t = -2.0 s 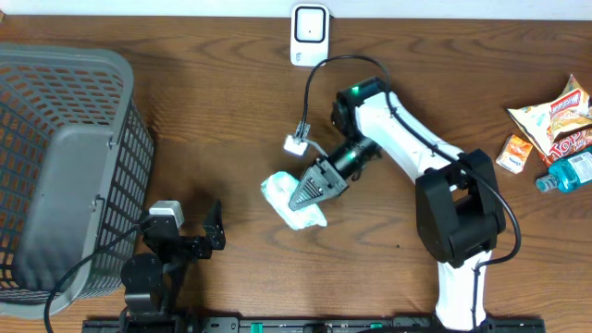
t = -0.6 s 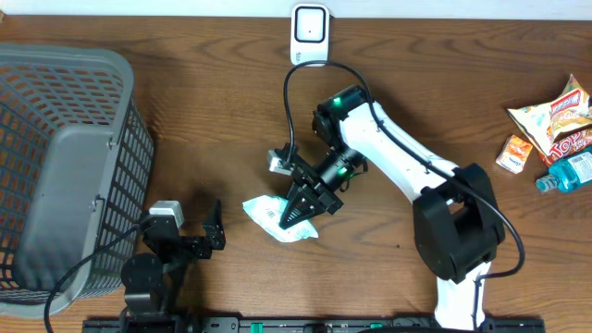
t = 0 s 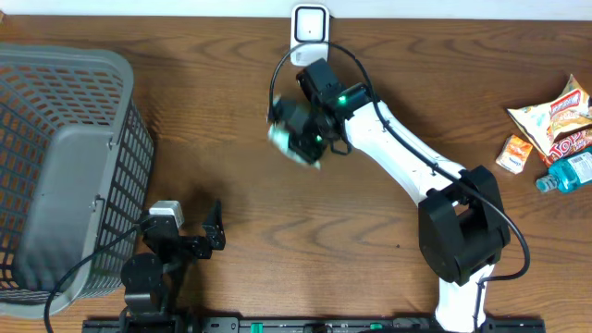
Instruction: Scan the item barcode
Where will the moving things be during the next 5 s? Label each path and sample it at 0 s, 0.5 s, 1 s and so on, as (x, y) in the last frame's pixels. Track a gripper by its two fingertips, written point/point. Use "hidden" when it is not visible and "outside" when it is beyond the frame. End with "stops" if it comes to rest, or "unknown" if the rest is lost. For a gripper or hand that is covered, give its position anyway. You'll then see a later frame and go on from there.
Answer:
light teal wipes packet: (293, 144) hidden hidden hidden hidden (492, 100) stops
robot's right gripper: (294, 141)/(294, 141) (330, 37)/(330, 37) (337, 26)/(337, 26) (434, 83)/(434, 83) (476, 98)/(514, 96) (546, 10)/outside outside (562, 251)/outside (476, 160)/(515, 181) (439, 177)/(473, 191) (428, 198)/(461, 216)

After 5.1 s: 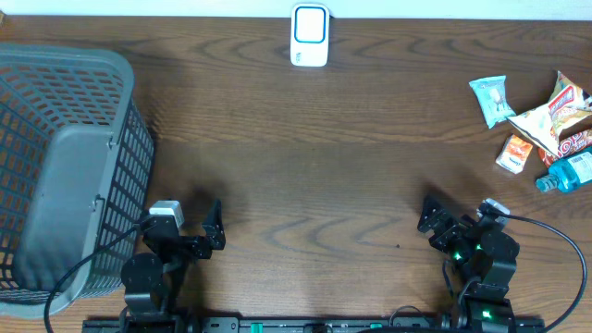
robot's left gripper: (173, 200)/(217, 201) (173, 200)/(217, 201) (173, 200)/(217, 201) (173, 200)/(217, 201) (173, 200)/(217, 201) (173, 200)/(217, 201) (173, 200)/(217, 201) (163, 186)/(212, 192) stops
robot's right gripper: (428, 198)/(461, 216) (434, 191)/(468, 206) (428, 189)/(464, 195) (417, 192)/(453, 195) (418, 194)/(467, 191) stops

